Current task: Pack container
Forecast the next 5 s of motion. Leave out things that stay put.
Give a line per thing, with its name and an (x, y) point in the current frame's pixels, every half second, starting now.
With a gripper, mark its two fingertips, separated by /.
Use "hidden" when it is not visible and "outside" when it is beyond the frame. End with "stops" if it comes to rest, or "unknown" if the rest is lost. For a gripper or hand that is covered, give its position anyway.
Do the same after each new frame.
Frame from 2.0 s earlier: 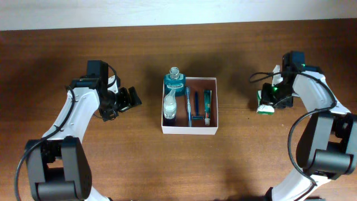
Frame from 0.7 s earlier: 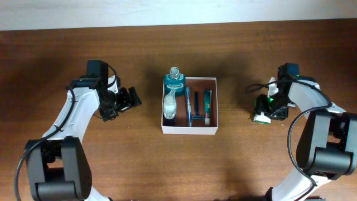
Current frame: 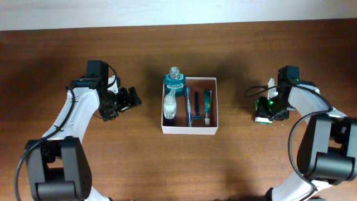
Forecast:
green and white soap packet: (264, 112) (262, 116) (251, 112) (249, 106) (249, 104) (244, 96) (221, 89) (206, 92) (203, 97) (202, 100) (201, 102)
robot's right gripper: (256, 115)/(266, 117) (256, 119)/(263, 121) (246, 115)/(252, 116) (246, 107)/(252, 108) (246, 106)/(252, 107) (241, 97)/(247, 98) (211, 90)/(217, 90) (203, 94)/(208, 94) (203, 97)/(204, 97) (199, 100)/(207, 101) (206, 76)/(219, 76)

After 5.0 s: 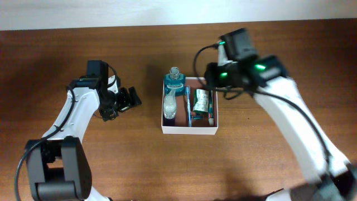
robot's right gripper: (206, 76)/(219, 76) (252, 109)/(280, 106) (303, 188)/(335, 174) outside outside outside outside outside outside (256, 164)/(288, 141) (226, 137)/(254, 118)

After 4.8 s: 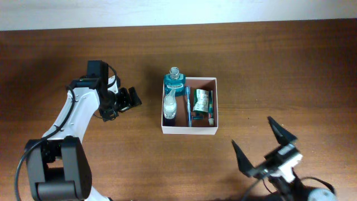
robot's left gripper: (119, 114)/(141, 103) (119, 114)/(141, 103) (119, 114)/(141, 103) (119, 114)/(141, 103) (119, 114)/(141, 103) (119, 114)/(141, 103) (111, 101)/(135, 91) (81, 108)/(114, 107) (84, 158)/(117, 158) (97, 171)/(126, 170) (104, 165)/(131, 164)
robot's right gripper: (234, 140)/(264, 119) (222, 136)/(249, 118) (231, 131)/(258, 118) (242, 126)/(271, 118) stops

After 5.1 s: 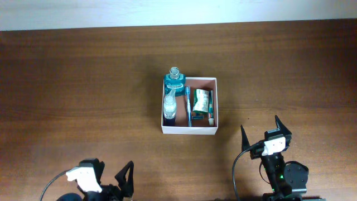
robot's left gripper: (104, 161)/(131, 160) (99, 122)/(127, 126) (95, 123)/(127, 128) (86, 129)/(118, 128) stops

